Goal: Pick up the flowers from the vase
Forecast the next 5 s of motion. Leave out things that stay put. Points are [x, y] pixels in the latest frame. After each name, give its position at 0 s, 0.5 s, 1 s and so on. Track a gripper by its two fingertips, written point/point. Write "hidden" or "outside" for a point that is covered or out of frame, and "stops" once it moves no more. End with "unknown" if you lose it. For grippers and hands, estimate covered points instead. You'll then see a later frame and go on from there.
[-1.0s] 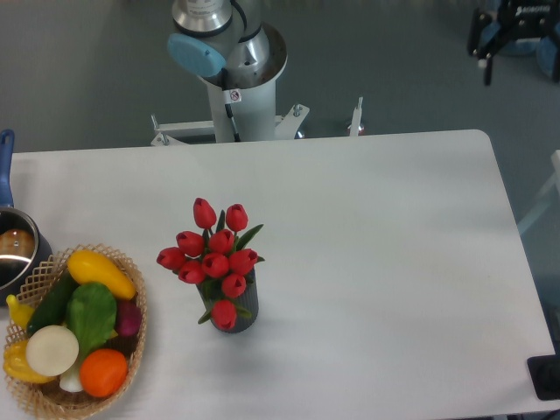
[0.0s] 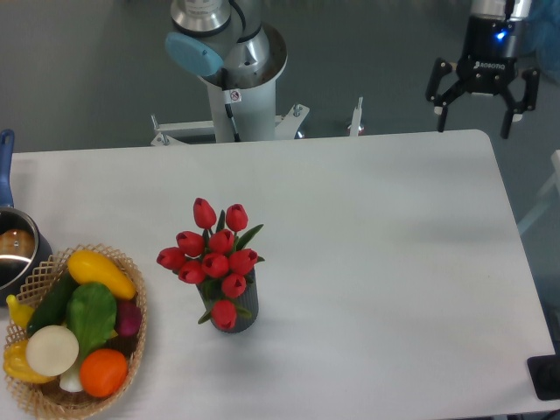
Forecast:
gripper: [500, 136]/[441, 131] [470, 159]/[413, 148] [403, 202]/[350, 181] [353, 221]/[304, 194] [327, 229]/[280, 199] [303, 241]/[260, 208] [284, 248]/[243, 211] [262, 260]/[225, 221] [250, 267]/[214, 227] [249, 270]/[213, 229] [242, 275]/[207, 233]

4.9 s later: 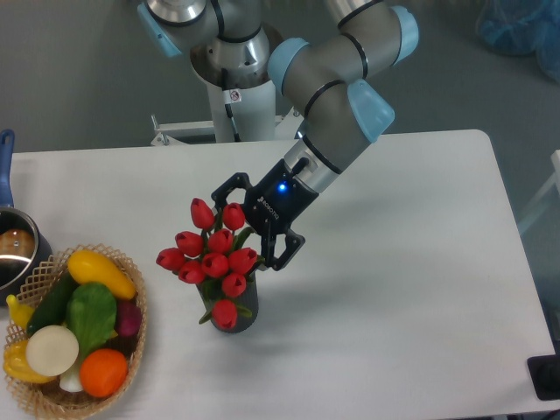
red tulip bouquet: [213, 259] [213, 259] [208, 260] [206, 261] [211, 262] [217, 248] [221, 232] [216, 215] [214, 186] [217, 151] [303, 134]
gripper: [247, 273]/[211, 232] [238, 284]/[204, 241] [235, 283]/[203, 244] [224, 276]/[210, 260] [227, 274]/[215, 261] [230, 269]/[217, 255] [234, 249]/[219, 235] [221, 238]/[206, 223] [224, 215]/[207, 200] [222, 186]/[203, 170] [296, 167]/[274, 153]

